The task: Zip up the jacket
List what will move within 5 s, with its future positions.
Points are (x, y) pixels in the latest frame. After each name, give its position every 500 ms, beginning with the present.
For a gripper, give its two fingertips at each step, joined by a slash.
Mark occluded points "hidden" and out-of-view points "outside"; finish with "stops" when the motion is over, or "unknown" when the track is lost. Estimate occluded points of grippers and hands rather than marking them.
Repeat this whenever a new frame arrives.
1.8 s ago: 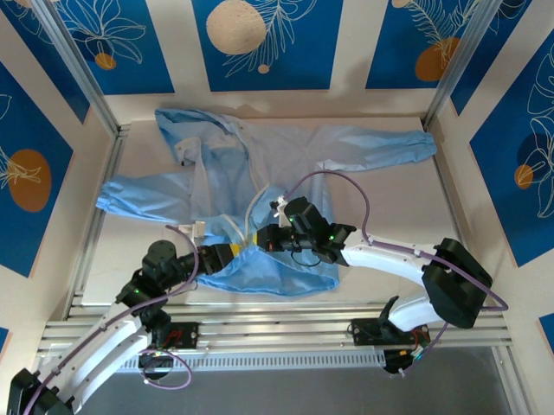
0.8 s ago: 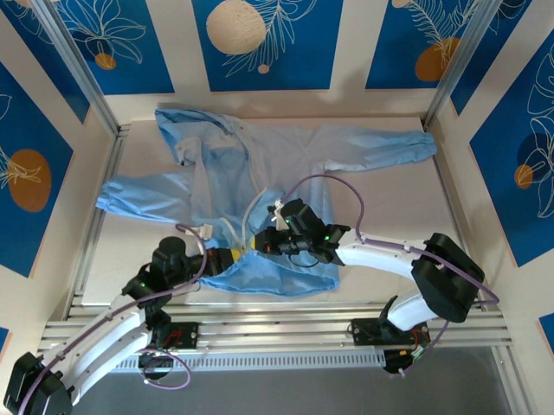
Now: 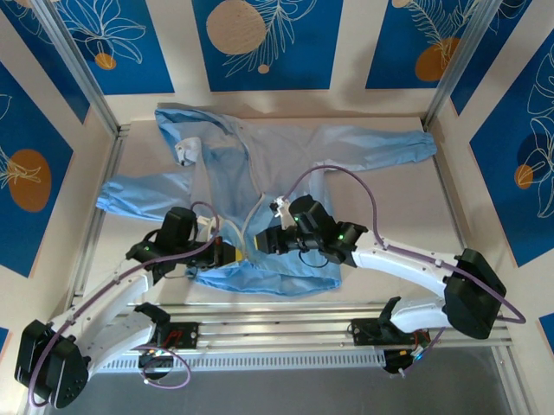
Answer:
robot's left gripper: (240, 257)/(240, 257) (238, 259)/(238, 259) (238, 260)/(239, 260) (238, 261)/(239, 261) (238, 261)/(239, 261) (238, 263)/(238, 262) (227, 269)/(235, 267) (214, 264)/(225, 264) (225, 263)/(233, 264) (225, 263)/(232, 263) (228, 261)/(229, 261)
robot's right gripper: (256, 241)/(264, 237) (246, 267)/(253, 257) (247, 267)/(253, 257) (250, 267)/(255, 259) (250, 265)/(254, 258) (247, 261)/(248, 260) (245, 264)/(245, 263) (239, 265)/(239, 265) (238, 265)/(238, 265) (237, 266)/(238, 266) (237, 262)/(238, 261)

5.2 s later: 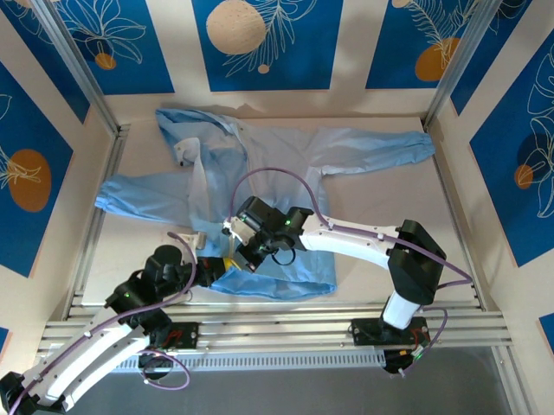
robot's right gripper: (238, 261)/(238, 261) (238, 259)/(239, 259) (240, 255)/(240, 255) (242, 249)/(243, 249) (245, 241)/(245, 241) (247, 234)/(248, 233) (249, 223)/(250, 223) (252, 215)/(253, 215) (255, 206)/(255, 206) (254, 200)/(255, 199) (253, 192)/(254, 192)

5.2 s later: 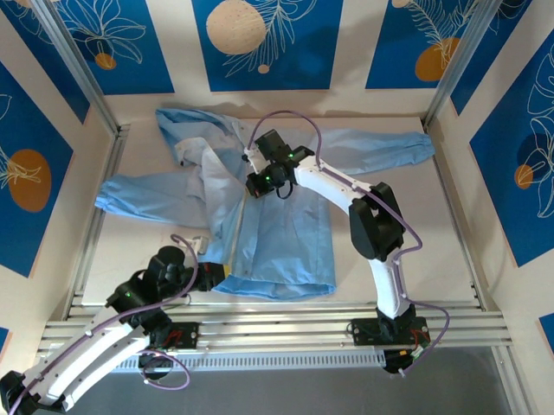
robot's left gripper: (228, 270)/(228, 270) (227, 271)/(227, 271) (225, 272)/(225, 272) (217, 267)/(227, 266) (222, 254)/(239, 254) (226, 258)/(242, 259) (229, 265)/(229, 265) (224, 262)/(224, 262) (225, 263)/(226, 263) stops
robot's right gripper: (251, 189)/(252, 189) (256, 191)/(256, 191) (258, 193)/(259, 192) (252, 196)/(252, 195) (252, 196)/(252, 195) (252, 197)/(253, 197) (253, 198)/(253, 197) (256, 202)/(256, 201) (254, 193)/(254, 192) (254, 184)/(255, 184) (257, 172)/(257, 172)

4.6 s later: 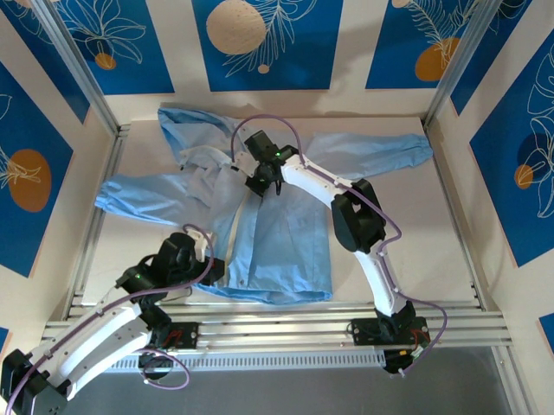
robot's left gripper: (225, 265)/(225, 266) (226, 266)/(227, 267) (227, 266)/(227, 266) (229, 265)/(229, 265) (231, 267)/(231, 267) (230, 267)/(231, 267) (229, 268)/(229, 268) (226, 278)/(226, 278) (222, 280)/(222, 280) (216, 257)/(228, 257) (246, 182)/(260, 182)
robot's right gripper: (254, 182)/(255, 182) (258, 169)/(259, 169) (263, 162)/(263, 161) (267, 156)/(268, 155) (278, 149)/(278, 149) (279, 150)/(279, 150) (280, 146)/(280, 146) (293, 128)/(294, 128) (286, 144)/(287, 144) (283, 143)/(283, 143) (292, 147)/(293, 147)

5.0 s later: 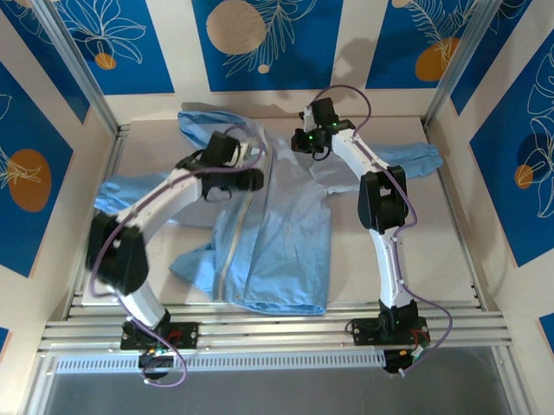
robot's left gripper: (245, 183)/(260, 183) (262, 153)/(275, 151) (259, 159)/(272, 159) (263, 166)/(264, 166) (264, 157)/(264, 157) stops
robot's right gripper: (292, 146)/(293, 147) (291, 154)/(292, 155) (289, 156)/(290, 156) (288, 156)/(289, 156) (280, 141)/(282, 143) (263, 129)/(265, 130) (257, 135)/(260, 138) (257, 137)/(261, 140) (257, 141)/(260, 144) stops

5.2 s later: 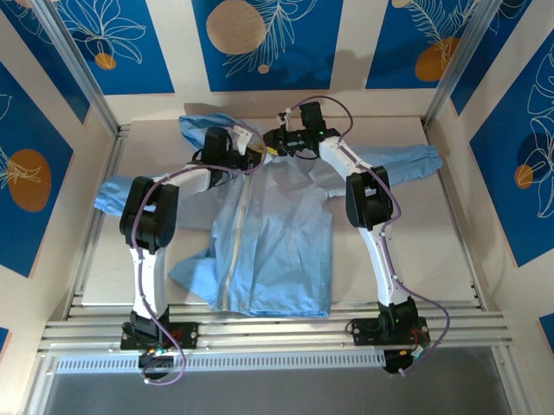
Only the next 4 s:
robot's left gripper: (262, 155)/(263, 155) (262, 155)/(263, 155) (259, 154)/(265, 157) (233, 161)/(245, 162) (222, 232)/(238, 238) (217, 265)/(232, 269) (220, 248)/(221, 249) (206, 249)/(207, 249) (200, 246)/(201, 246)
robot's right gripper: (257, 145)/(260, 148) (257, 145)/(258, 147) (255, 145)/(256, 145) (257, 146)/(257, 146) (263, 137)/(263, 137) (272, 135)/(273, 135) stops

